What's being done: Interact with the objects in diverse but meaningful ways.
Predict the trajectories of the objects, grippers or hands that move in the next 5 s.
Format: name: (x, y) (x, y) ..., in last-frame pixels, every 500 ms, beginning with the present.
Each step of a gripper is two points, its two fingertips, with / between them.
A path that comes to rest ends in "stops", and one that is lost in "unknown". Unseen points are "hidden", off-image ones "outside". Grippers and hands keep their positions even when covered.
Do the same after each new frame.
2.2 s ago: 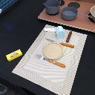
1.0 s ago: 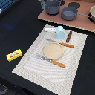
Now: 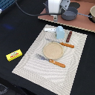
light blue milk carton: (60, 33) (60, 33) (60, 33) (60, 33) (60, 33) (61, 32) (62, 30) (55, 28) (47, 28) (37, 31) (30, 36)
gripper: (57, 15)/(58, 12) (59, 22)/(59, 19) (58, 26)/(58, 23) (59, 29)/(59, 26) (61, 31)/(61, 29) (60, 34)/(60, 31) (63, 31)/(62, 28) (55, 27)/(55, 24) (47, 28)/(47, 25) (38, 31)/(39, 27) (30, 36)/(31, 33)

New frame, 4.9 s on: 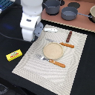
light blue milk carton: (31, 35) (26, 39) stops
gripper: (31, 35)/(33, 32) (25, 39)/(27, 35) (25, 39)/(27, 36) (18, 34)/(20, 31) (11, 36)/(13, 32) (10, 40)/(9, 36) (12, 44)/(11, 41) (15, 49)/(14, 46) (17, 53)/(16, 49) (17, 54)/(16, 51) (19, 53)/(17, 50)

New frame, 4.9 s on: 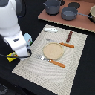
yellow butter box: (15, 55) (17, 52) (21, 57) (25, 62) (27, 64) (30, 65) (32, 66) stops
gripper: (18, 53)/(16, 50) (23, 49)/(20, 46) (26, 53)/(23, 50) (30, 59)/(28, 55) (33, 63)/(33, 59) (35, 66)/(36, 62) (43, 62)/(43, 58) (55, 46)/(53, 42) (62, 33)/(61, 29) (63, 24)/(62, 20) (58, 18)/(57, 15)

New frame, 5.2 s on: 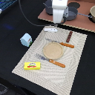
white toy fish: (51, 30) (51, 30) (51, 30) (51, 30) (51, 30) (51, 30) (51, 30) (52, 28) (51, 24) (46, 23) (41, 24)
gripper: (56, 19)/(56, 16) (54, 22)/(55, 19) (54, 24)/(55, 21) (53, 25)/(54, 23) (51, 27)/(53, 25) (49, 29)/(50, 27) (49, 30)/(50, 27) (50, 30)/(50, 27) (51, 23)/(50, 20) (46, 20)/(45, 17) (41, 24)/(39, 22)

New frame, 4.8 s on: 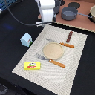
white toy fish: (43, 23) (38, 26) (37, 28) (38, 31) (39, 33) stops
gripper: (43, 23)/(42, 20) (37, 25)/(36, 22) (36, 27)/(35, 24) (36, 30)/(35, 28) (38, 29)/(37, 26) (37, 20)/(36, 18) (31, 22)/(32, 19) (23, 29)/(24, 26) (23, 32)/(25, 29) (24, 34)/(27, 32) (24, 38)/(27, 35)

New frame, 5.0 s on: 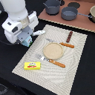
light blue milk carton: (26, 40) (26, 40) (26, 41) (33, 33) (40, 25) (49, 18) (53, 22) (55, 27) (55, 30) stops
gripper: (24, 38)/(27, 35) (22, 42)/(25, 39) (22, 42)/(25, 39) (26, 39)/(29, 36) (37, 26)/(38, 23) (46, 20)/(47, 17) (51, 23)/(52, 20) (53, 29)/(54, 26) (53, 30)/(54, 27) (57, 21)/(57, 19) (63, 15)/(63, 12)

